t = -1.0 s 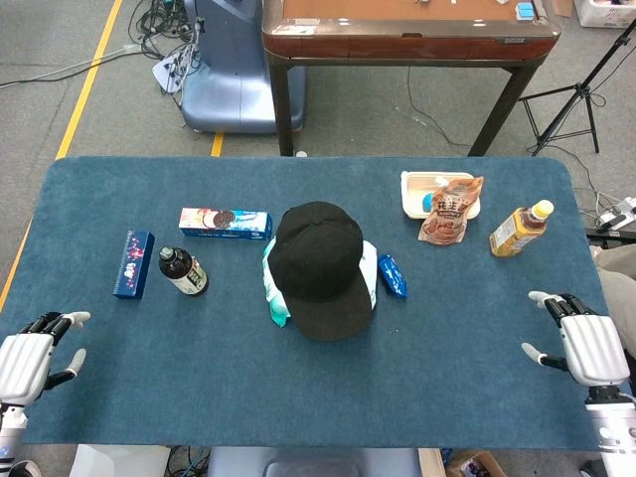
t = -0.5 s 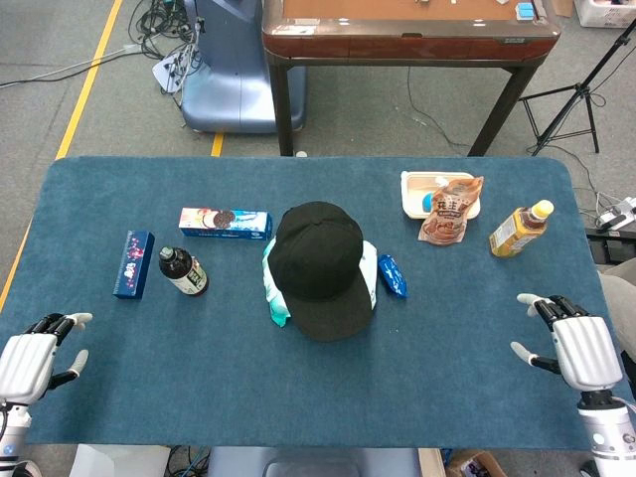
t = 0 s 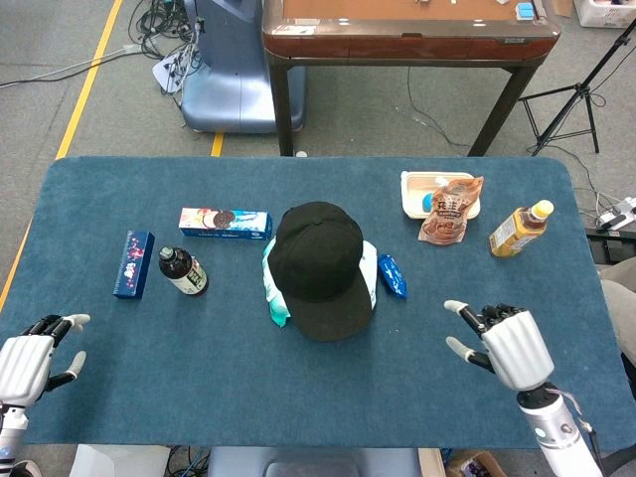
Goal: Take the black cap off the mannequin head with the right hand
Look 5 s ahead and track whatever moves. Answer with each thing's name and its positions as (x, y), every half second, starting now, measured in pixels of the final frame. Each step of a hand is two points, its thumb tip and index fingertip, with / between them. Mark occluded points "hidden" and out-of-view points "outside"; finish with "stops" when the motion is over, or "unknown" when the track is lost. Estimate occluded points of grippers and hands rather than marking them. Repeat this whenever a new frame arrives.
black cap: (320, 271) (320, 271) (320, 271) (320, 271) (320, 270) (322, 268) (320, 265) (320, 262) (321, 255) (321, 231) (325, 203)
right robot hand: (448, 339)/(445, 304) (402, 338)/(393, 306) (371, 338)/(361, 310) (352, 337)/(343, 311) (348, 334)/(338, 307) (345, 331)/(337, 302) (337, 323)/(327, 298) (337, 314)/(330, 294) (343, 301)/(338, 285) (348, 267)/(345, 254) (351, 244)/(348, 231)

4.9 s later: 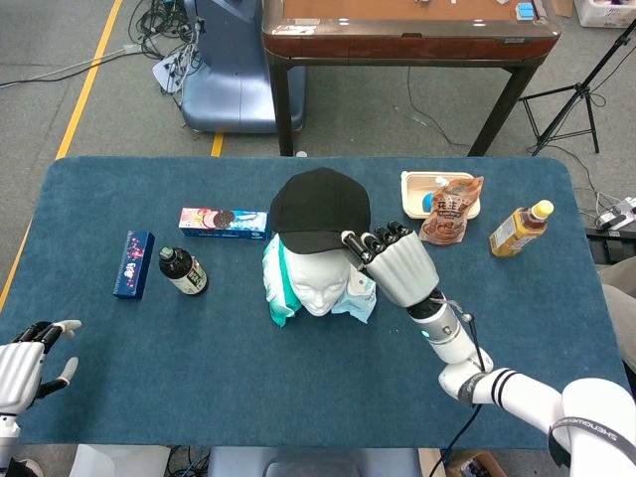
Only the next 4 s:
black cap: (321, 211) (350, 184) (412, 200) (469, 224) (467, 254) (459, 304) (456, 306) stops
right robot hand: (347, 250)/(344, 236) (373, 228)/(371, 216) (430, 246)/(428, 236) (476, 264)/(475, 255) (469, 292)/(467, 278) (444, 356)/(438, 323) (463, 348)/(460, 316) (504, 336)/(509, 306) (538, 328)/(551, 298)

